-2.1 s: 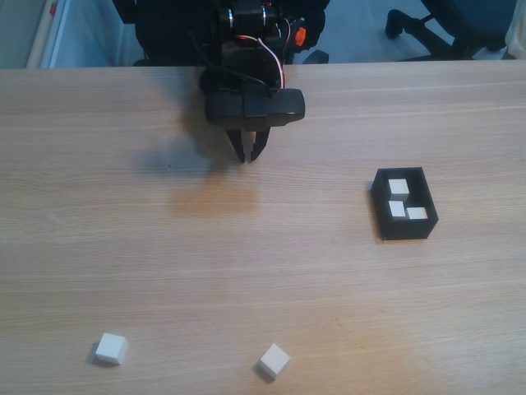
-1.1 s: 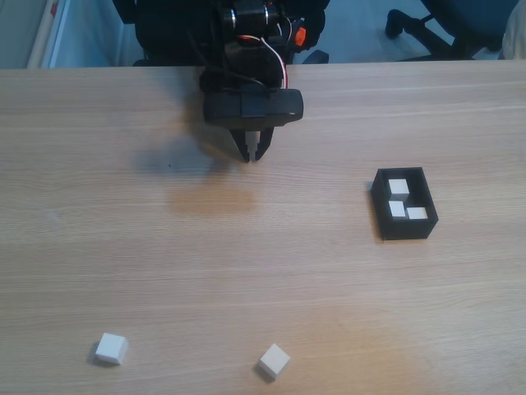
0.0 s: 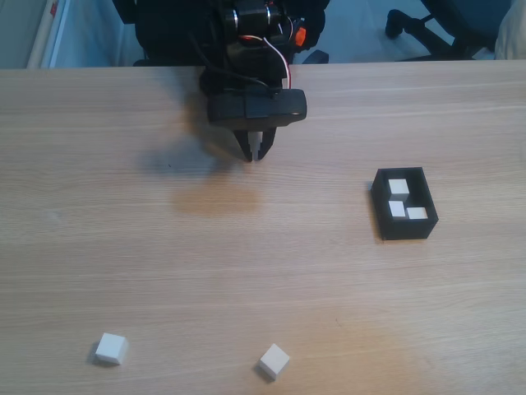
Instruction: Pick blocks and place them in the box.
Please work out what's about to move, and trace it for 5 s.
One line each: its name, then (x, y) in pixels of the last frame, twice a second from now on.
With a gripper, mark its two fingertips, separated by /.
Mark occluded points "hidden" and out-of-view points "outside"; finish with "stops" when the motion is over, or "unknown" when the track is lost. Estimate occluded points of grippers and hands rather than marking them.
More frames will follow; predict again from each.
white cube: (275, 361) (275, 361) (275, 361) (275, 361) (275, 361) (275, 361) (275, 361) (277, 364) (272, 360) (286, 320) (349, 232)
gripper: (251, 160)/(251, 160) (258, 161)/(258, 161) (273, 170)/(273, 170) (275, 214)/(277, 214) (288, 260)/(307, 264) (285, 307)/(324, 311) (277, 342)/(318, 344) (269, 372)/(312, 374) (263, 383)/(292, 385) (266, 358)/(277, 359) (352, 241)/(364, 239)

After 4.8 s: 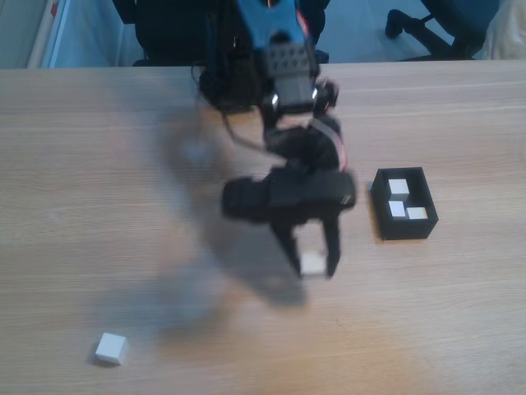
white cube: (313, 265) (404, 182) (397, 198) (396, 202) stops
gripper: (309, 286)/(321, 286) (404, 198)/(415, 194) (418, 179)/(441, 170) (331, 183)/(353, 180) (247, 181)/(270, 181) (198, 211)/(226, 216) (161, 235)/(190, 244) (132, 255)/(163, 267) (119, 292)/(151, 306) (105, 328)/(137, 343) (88, 343)/(120, 359)

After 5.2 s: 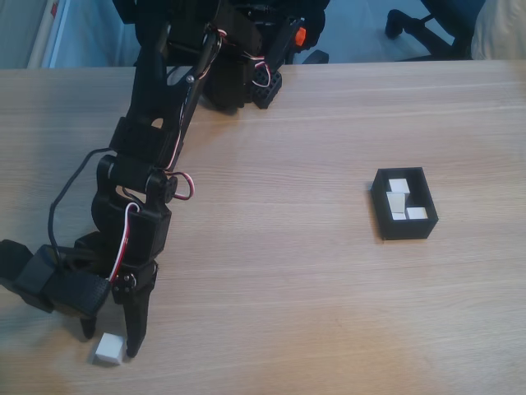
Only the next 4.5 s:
white cube: (111, 349) (103, 348) (135, 319) (297, 223) (412, 161) (425, 159) (410, 179) (407, 184) stops
gripper: (87, 348)/(119, 364) (94, 352)/(106, 358) (126, 325)/(137, 330) (302, 230)/(316, 229) (414, 163)/(425, 157) (421, 164)/(437, 156) (359, 167)/(359, 167) (266, 159)/(266, 159) (249, 159)/(249, 159) unknown

